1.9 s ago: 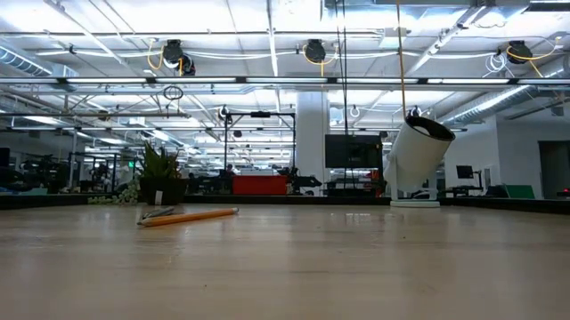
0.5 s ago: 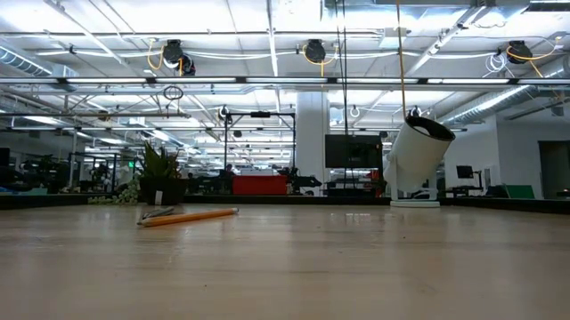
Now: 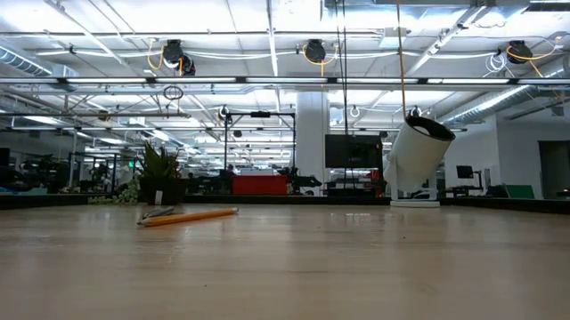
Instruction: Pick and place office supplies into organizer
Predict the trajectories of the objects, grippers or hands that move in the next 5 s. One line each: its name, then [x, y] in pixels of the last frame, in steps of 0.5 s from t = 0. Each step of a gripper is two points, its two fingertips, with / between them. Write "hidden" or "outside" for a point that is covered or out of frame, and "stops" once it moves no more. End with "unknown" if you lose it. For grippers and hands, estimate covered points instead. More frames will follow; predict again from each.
robot's left gripper: outside outside outside outside outside outside outside outside outside outside [258, 20]/[268, 8]

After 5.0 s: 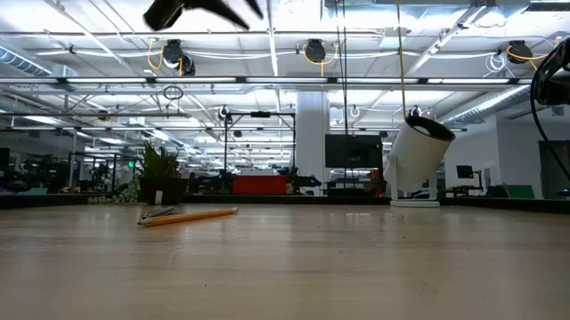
orange pencil: [188, 217] [188, 217] [188, 217] [188, 217] [188, 217] [188, 217] [191, 217] [252, 191] [329, 147] [375, 101] [385, 87]
robot's left gripper: [258, 20]/[268, 8] [213, 140]/[228, 134] [203, 196]/[220, 194] [186, 201]/[202, 200] [178, 224]/[194, 225] [170, 239]/[186, 242] [180, 240]/[183, 241] [251, 198]/[254, 197] [330, 157]/[331, 155] [382, 92]/[382, 91] [388, 85]/[389, 84]
robot's right gripper: outside outside outside outside outside outside outside outside outside [483, 15]/[482, 40] [482, 25]/[481, 56]

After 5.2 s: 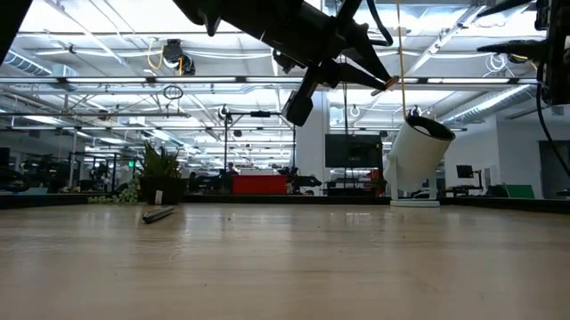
orange pencil: [386, 86] [387, 83] [388, 79] [389, 77] [389, 76] [390, 72] [392, 65] [393, 60] [394, 59] [395, 58] [400, 52]
robot's left gripper: [388, 85]/[389, 83] [390, 81]/[390, 80] [391, 77]/[392, 76] [391, 77]/[392, 75] [391, 73]/[392, 73] [393, 68]/[394, 67] [394, 65]/[395, 62] [396, 57]/[397, 55] [397, 54]/[397, 54] [397, 55]/[397, 54] [400, 53]/[401, 50]
robot's right gripper: [480, 14]/[479, 44] outside outside outside outside outside outside/[415, 23] [408, 49]/[409, 82] [390, 47]/[390, 79] [372, 50]/[372, 77] [373, 50]/[373, 55]

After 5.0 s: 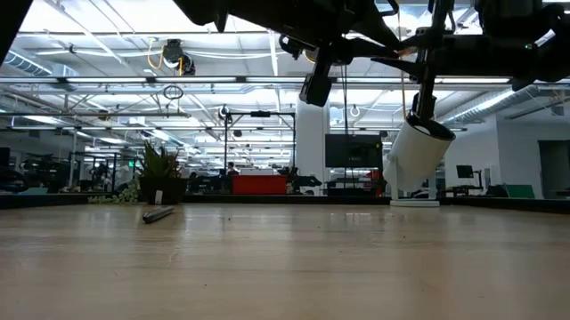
orange pencil: [400, 52] [399, 4] hidden hidden hidden hidden hidden hidden hidden hidden hidden
robot's left gripper: [400, 53]/[401, 50] [413, 42]/[415, 37] [410, 46]/[412, 41] [400, 39]/[401, 34] [396, 21]/[397, 16] [396, 18]/[398, 13] [398, 18]/[399, 12] [409, 7]/[410, 2] [417, 2]/outside [416, 4]/outside [417, 7]/[418, 2]
robot's right gripper: [373, 50]/[373, 55] [393, 4]/[392, 7] outside outside outside outside outside outside outside outside outside

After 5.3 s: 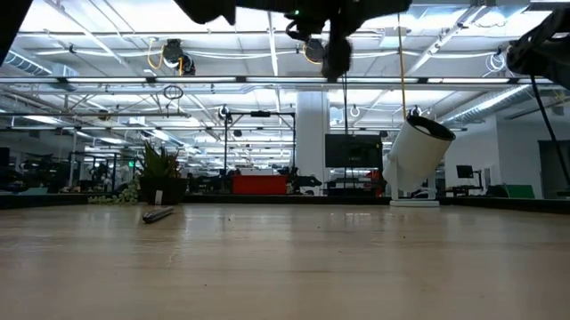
dark grey pen: [159, 214] [159, 214] [159, 214] [159, 214] [159, 214] [159, 214] [163, 214] [174, 215] [185, 215] [274, 177] [372, 113]
robot's left gripper: outside [217, 49]/[221, 46] [83, 129]/[99, 128] [162, 156]/[191, 150] [163, 208]/[189, 208] [139, 203]/[166, 203] [136, 225]/[163, 227] [158, 233]/[161, 233] [176, 230]/[177, 230] [273, 202]/[275, 202] [380, 116]/[380, 115]
robot's right gripper: outside outside outside outside outside outside outside outside outside outside outside/[497, 5]

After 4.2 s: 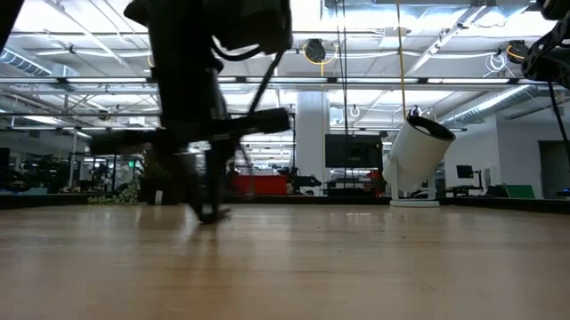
dark grey pen: [215, 216] [313, 152] [390, 79] [404, 36] [407, 33] [406, 30] [404, 28] [404, 28] [403, 22] hidden hidden
robot's left gripper: [200, 225]/[204, 224] [317, 176]/[320, 175] [403, 74]/[404, 71] [419, 21]/[419, 19] [422, 15]/[422, 14] [421, 14]/[422, 11] [420, 12]/[421, 8] [420, 12]/[421, 9] [421, 12]/[421, 7] outside [380, 19]/[385, 6]
robot's right gripper: outside outside [497, 10]/[493, 34] outside/[484, 30] outside outside/[419, 11] [397, 17]/[394, 50] [381, 28]/[379, 60] [377, 30]/[375, 40] outside outside

